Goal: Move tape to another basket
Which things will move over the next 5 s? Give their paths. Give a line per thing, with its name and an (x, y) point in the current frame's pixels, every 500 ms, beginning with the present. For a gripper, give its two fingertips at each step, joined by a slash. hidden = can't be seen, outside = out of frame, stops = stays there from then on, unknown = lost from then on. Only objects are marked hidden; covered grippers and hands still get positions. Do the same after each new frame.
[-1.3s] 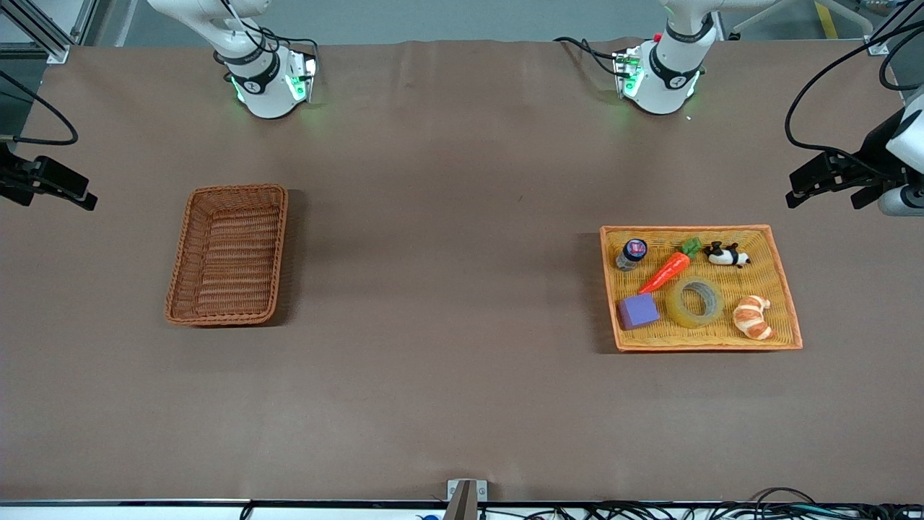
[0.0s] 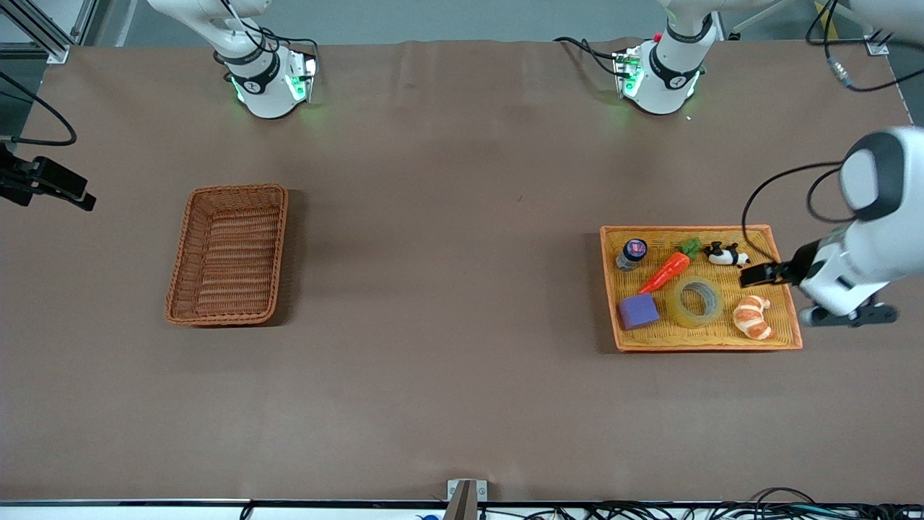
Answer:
yellow tape roll: (694, 302) (694, 302) (694, 302) (694, 302) (693, 301) (710, 304) (627, 280) hidden (432, 257) (427, 262) (423, 266)
robot's left gripper: (743, 284)/(789, 282) (705, 300)/(745, 299) (697, 293)/(731, 293) (700, 296)/(728, 295) (709, 298)/(718, 298) (733, 303)/(743, 303) (653, 285)/(664, 288) (519, 256)/(529, 258) (460, 240)/(469, 243) (434, 252)/(442, 255) (427, 258)/(444, 264)

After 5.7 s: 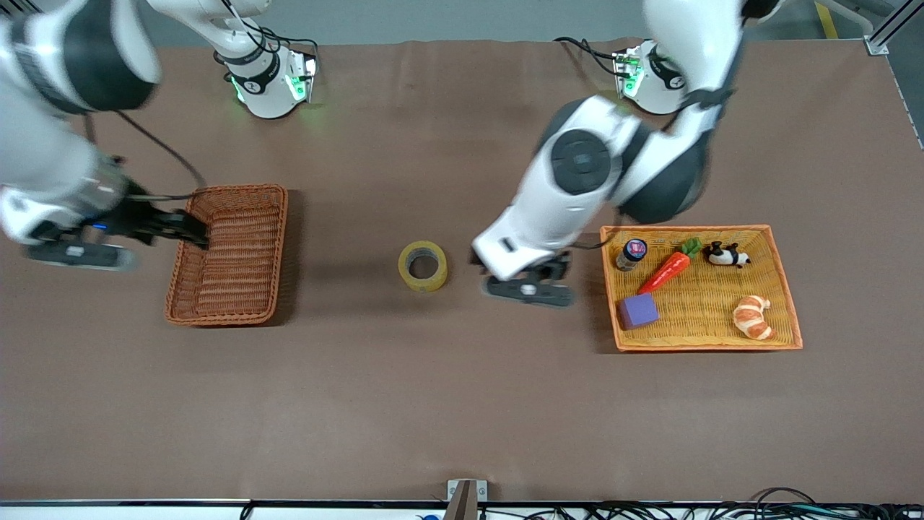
yellow tape roll: (423, 266) (423, 266) (423, 266) (423, 266) (423, 266) (415, 276) (337, 279) (231, 273) (218, 265) (241, 254) (241, 259)
robot's left gripper: (484, 270)/(533, 278) (621, 268)/(676, 268) (688, 233)/(744, 232) (701, 200)/(757, 201) (709, 200)/(765, 202) (717, 203)/(775, 208) (731, 206)/(789, 209) (728, 209)/(786, 210) (720, 214)/(777, 214) stops
robot's right gripper: (151, 240)/(201, 245) (307, 264)/(351, 269) (380, 270)/(419, 269) (389, 273)/(426, 270) (392, 275)/(417, 274) (397, 277)/(406, 277) (333, 282)/(343, 283) (182, 273)/(193, 272) (201, 266)/(210, 265) (215, 259)/(224, 258) (197, 269)/(224, 266)

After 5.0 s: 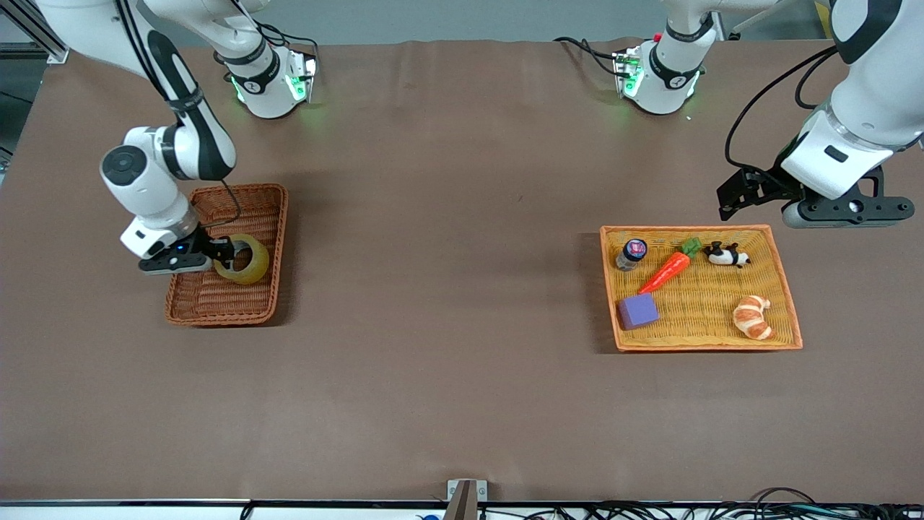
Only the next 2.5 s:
robot's right gripper: (197, 269)/(224, 266) (128, 258)/(176, 260) (104, 227)/(155, 235) (43, 177)/(102, 184) (22, 183)/(82, 188) (21, 189)/(82, 192)

